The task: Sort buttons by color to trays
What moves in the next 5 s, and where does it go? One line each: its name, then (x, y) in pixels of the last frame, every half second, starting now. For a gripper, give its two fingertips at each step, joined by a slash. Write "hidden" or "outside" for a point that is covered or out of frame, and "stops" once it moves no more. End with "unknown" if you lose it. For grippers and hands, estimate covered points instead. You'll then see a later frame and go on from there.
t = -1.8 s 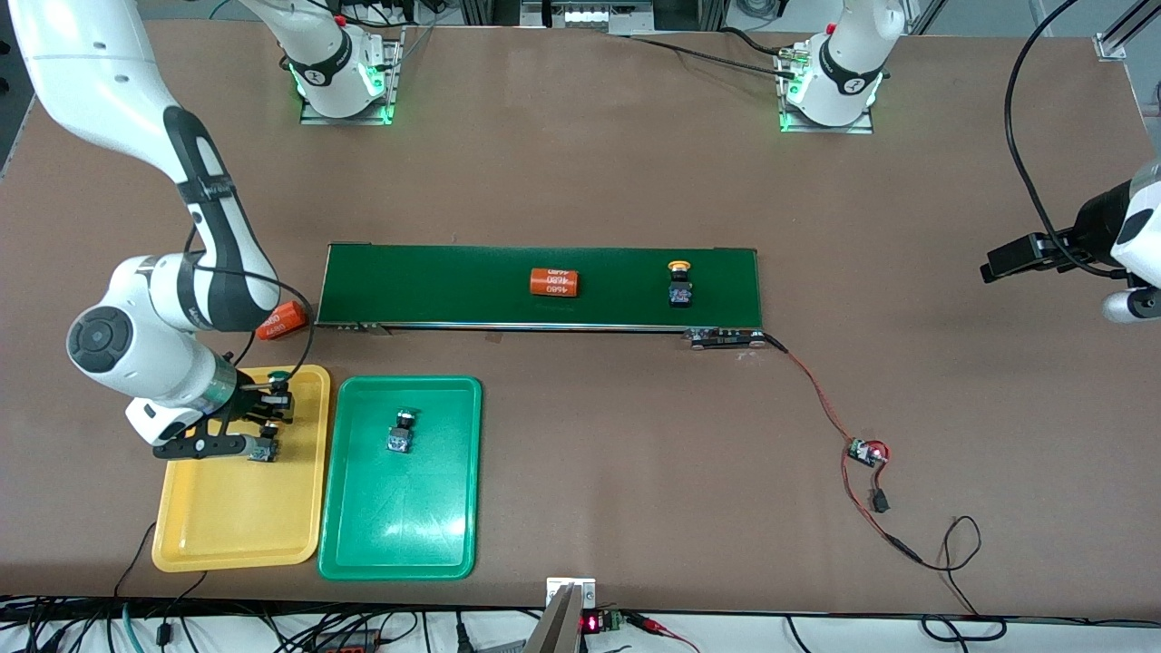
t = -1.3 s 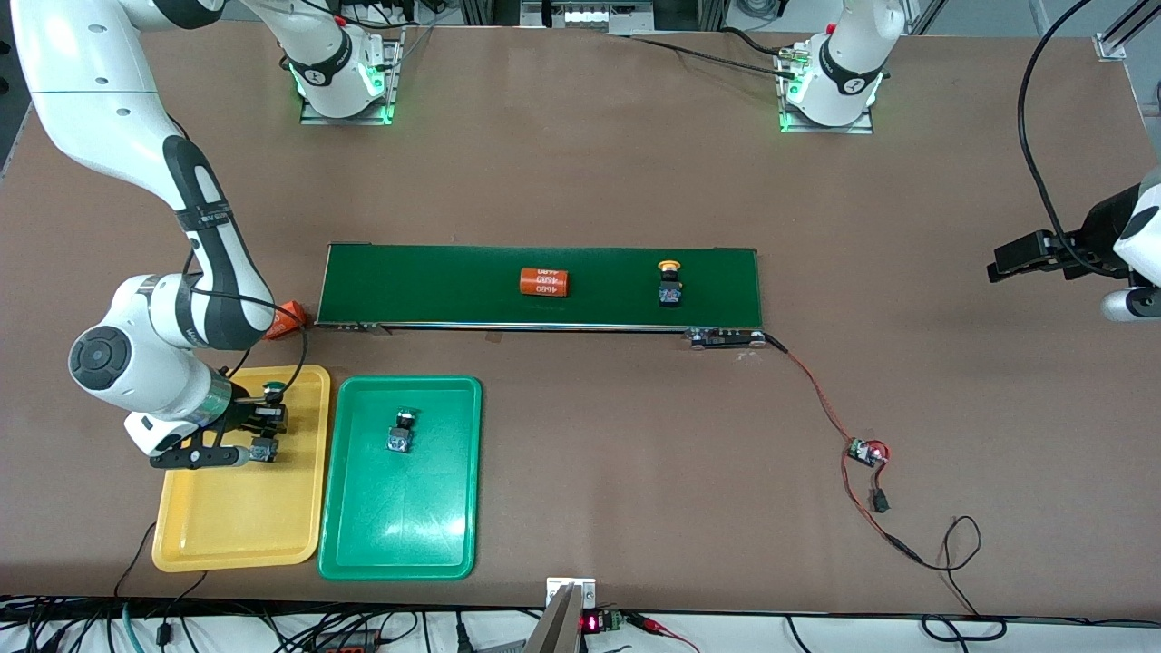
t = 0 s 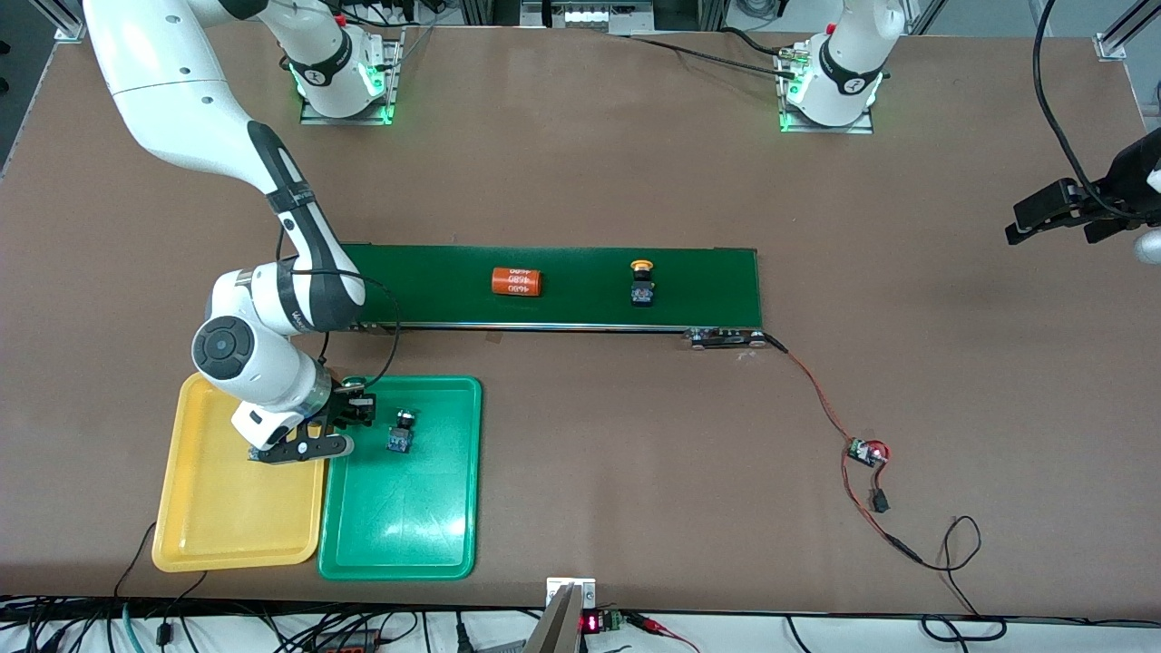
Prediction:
green push button: (357, 401) (362, 417) (365, 428) stops
yellow push button: (642, 283) (631, 283) (621, 283) (610, 283) (600, 283) (591, 282) (580, 281) (568, 281) (558, 281) (548, 281) (537, 281)
orange cylinder: (515, 281) (504, 281) (494, 281) (484, 281) (475, 281) (465, 281) (454, 281) (443, 281) (432, 281) (421, 279) (410, 279)
robot's left gripper: (1010, 238)/(1082, 237) (1014, 241)/(1089, 239) (1006, 251)/(1080, 249) (991, 241)/(1065, 241) (1014, 230)/(1086, 227) (999, 230)/(1072, 230) (984, 229)/(1057, 231) stops
robot's right gripper: (344, 424)/(366, 422) (337, 425)/(372, 420) (329, 403)/(381, 398) (347, 311)/(399, 310) (417, 267)/(467, 271) (439, 264)/(488, 270) (460, 269)/(507, 276) stops

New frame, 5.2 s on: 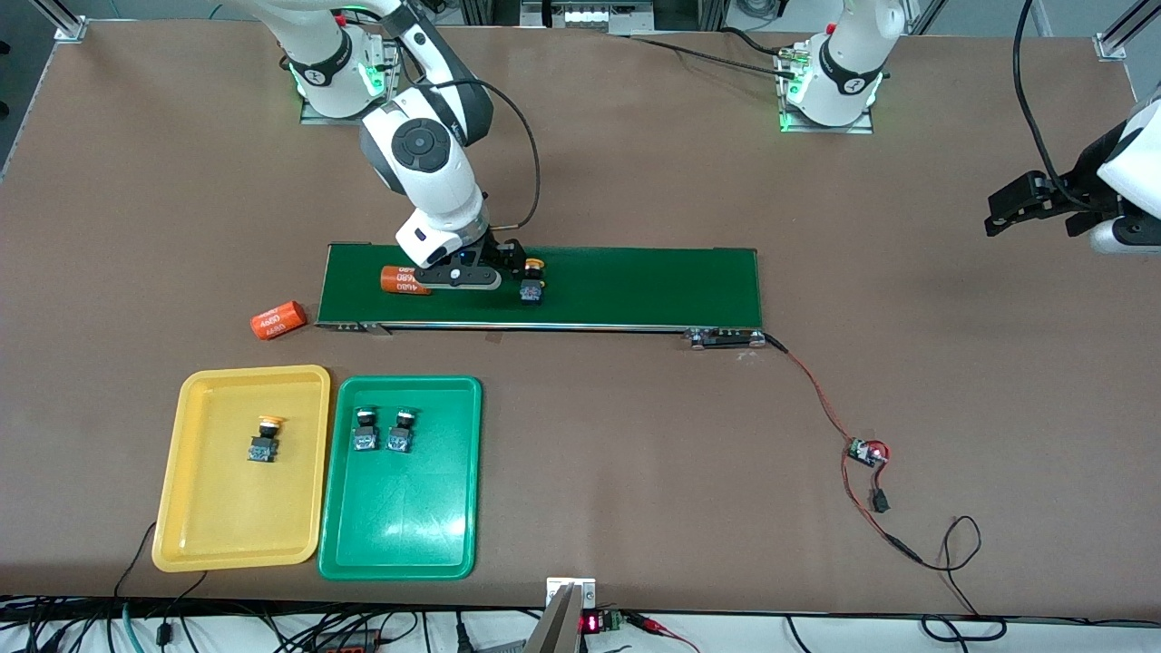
yellow push button: (532, 281) (520, 281) (511, 281) (500, 281) (490, 283) (408, 308) (307, 356) (278, 388) (285, 398) (292, 408) (296, 414)
orange cylinder: (404, 279) (393, 279) (384, 279) (373, 279) (363, 279) (352, 279) (342, 279) (328, 280) (311, 281) (293, 282) (281, 282)
robot's right gripper: (461, 275)/(510, 277) (461, 276)/(509, 277) (463, 279)/(511, 281) (467, 286)/(515, 287) (468, 296)/(503, 297) (406, 323)/(432, 324) (263, 386)/(288, 385) (252, 418)/(276, 418) (259, 427)/(282, 427) (258, 428)/(284, 427) (237, 428)/(291, 427)

